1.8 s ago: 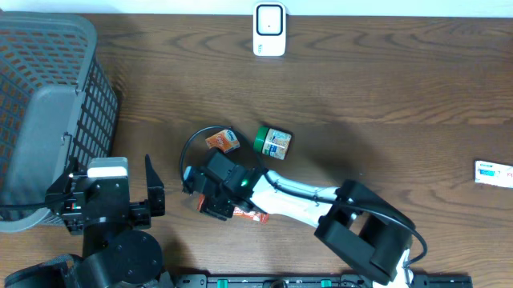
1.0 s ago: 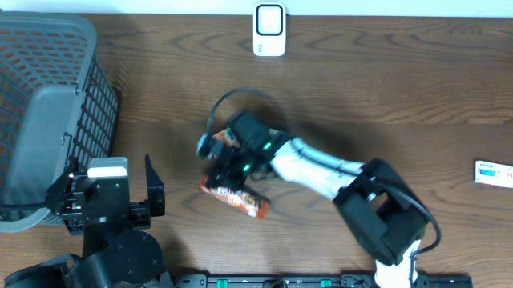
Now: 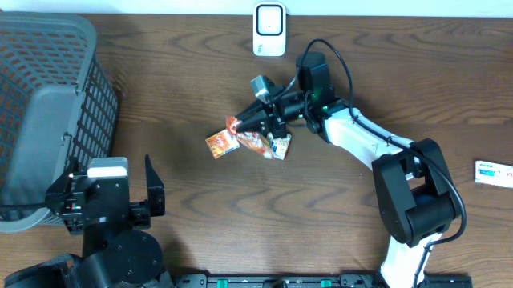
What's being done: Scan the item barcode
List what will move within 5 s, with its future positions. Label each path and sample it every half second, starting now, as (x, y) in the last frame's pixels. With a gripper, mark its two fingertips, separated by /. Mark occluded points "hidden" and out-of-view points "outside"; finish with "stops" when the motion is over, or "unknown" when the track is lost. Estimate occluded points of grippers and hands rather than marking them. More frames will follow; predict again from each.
red-orange candy bar: (250, 138) (224, 116) (214, 107) (226, 116) (235, 123) (246, 134) (251, 139) (251, 153) stops
robot's right gripper: (233, 126)/(233, 125) (202, 93)/(202, 92) (205, 98)/(205, 97) (221, 106)/(221, 103) (229, 111)/(229, 108) (246, 118)/(245, 116) (249, 122)/(248, 119) (266, 125)/(263, 115) (267, 123)/(258, 97) (227, 143)/(220, 137) (209, 67)/(221, 80)

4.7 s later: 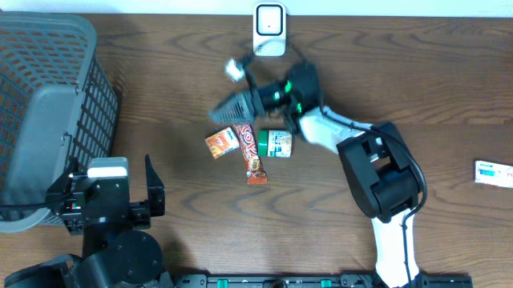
red-orange candy bar: (251, 153) (251, 153) (251, 153) (251, 153) (250, 153) (248, 154) (245, 154) (247, 163) (249, 175) (252, 186) (260, 188)
small orange box: (222, 142) (222, 142) (222, 142) hidden hidden hidden hidden hidden hidden (212, 146) (212, 146)
robot's right gripper: (214, 117)/(211, 115) (207, 76)/(226, 77) (206, 154)/(228, 128) (228, 174)/(250, 145) (231, 177)/(256, 161) (243, 181)/(255, 175) (246, 176)/(246, 176) (242, 190)/(242, 190) (244, 191)/(244, 191) (256, 210)/(256, 210) (271, 216)/(276, 217)

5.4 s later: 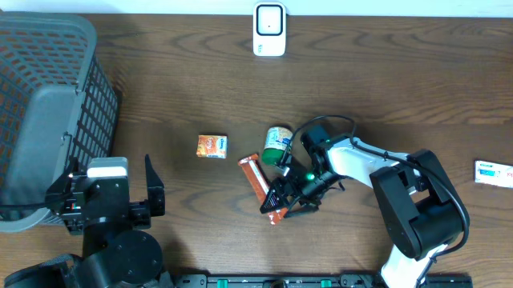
red-orange candy bar: (263, 188) (248, 177) (248, 175) (248, 174) (248, 174) (248, 174) (244, 183) (253, 190) (260, 180) (263, 123) (276, 53)
white jar with green lid: (277, 146) (271, 133) (271, 131) (273, 129) (274, 128) (271, 129) stops
robot's right gripper: (263, 210)/(283, 214) (256, 191)/(276, 188) (270, 188)/(296, 177) (267, 185)/(287, 161) (252, 191)/(268, 165) (249, 189)/(257, 173) (252, 190)/(252, 190) (260, 198)/(260, 198) (269, 183)/(269, 183) (277, 148)/(277, 148) (290, 57)/(290, 57)

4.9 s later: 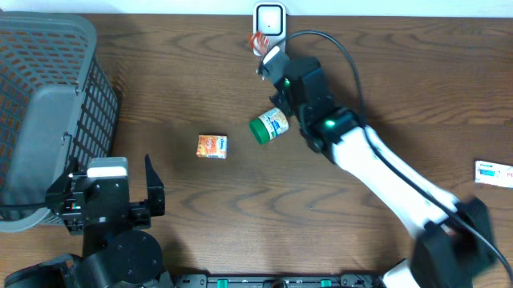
red-orange candy bar: (273, 59) (288, 31) (289, 32) (295, 27) hidden hidden (487, 186) stops
robot's right gripper: (286, 68)/(286, 68) (301, 27)/(301, 27) (297, 30)/(297, 30) (300, 22)/(300, 22) (356, 63)/(356, 63) (469, 134)/(469, 134) (474, 169)/(511, 188) (357, 82)/(397, 87) (277, 96)/(304, 106) (249, 116)/(275, 141) (254, 126)/(270, 146)

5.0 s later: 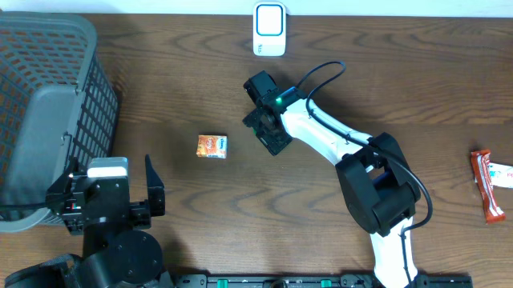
white jar with green lid: (269, 126) (270, 127) (263, 148) (256, 172) (271, 207) (269, 205) (269, 205) (270, 205) (271, 206) (271, 206) (272, 195)
robot's right gripper: (254, 126)/(270, 146) (255, 131)/(269, 146) (241, 150)/(260, 163) (240, 171)/(262, 184) (255, 206)/(277, 222) (253, 194)/(284, 218) (264, 173)/(301, 187) (263, 170)/(300, 190) (257, 171)/(276, 204) (257, 174)/(275, 211) (260, 185)/(276, 220)

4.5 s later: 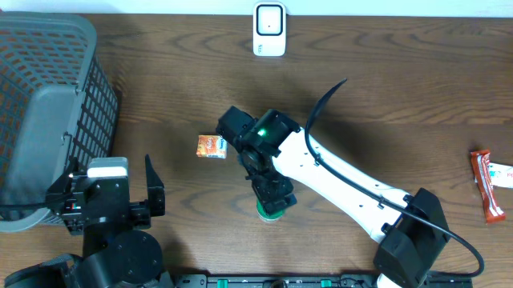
white jar with green lid: (271, 206) (272, 195) (273, 184) (273, 174) (293, 162) (304, 155) (303, 155) (305, 156) (301, 150) (292, 129) (282, 107)
robot's right gripper: (257, 174)/(275, 211) (260, 185)/(276, 220) (266, 199)/(276, 215) (267, 165)/(285, 175) (290, 151)/(316, 150) (288, 154)/(325, 153) (287, 148)/(322, 164) (291, 151)/(316, 165) (289, 159)/(310, 170) (275, 164)/(293, 175) (265, 111)/(282, 117)

